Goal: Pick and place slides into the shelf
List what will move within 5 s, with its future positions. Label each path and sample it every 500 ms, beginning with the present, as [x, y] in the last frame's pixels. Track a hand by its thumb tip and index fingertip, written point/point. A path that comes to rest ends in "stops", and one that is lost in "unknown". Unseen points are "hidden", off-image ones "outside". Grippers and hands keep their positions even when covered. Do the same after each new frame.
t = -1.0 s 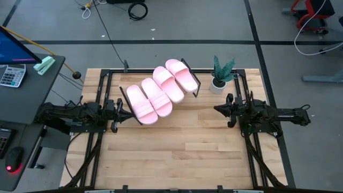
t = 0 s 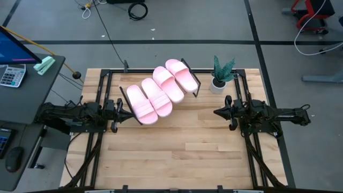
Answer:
black computer mouse: [14, 159] [14, 159] [14, 159] [14, 159] [14, 160] [11, 161] [7, 163] [8, 166] stops
human hand: outside outside outside outside [1, 163]/[12, 156] [0, 163]/[8, 155] [0, 163]/[3, 154] [0, 165]/[2, 158] stops

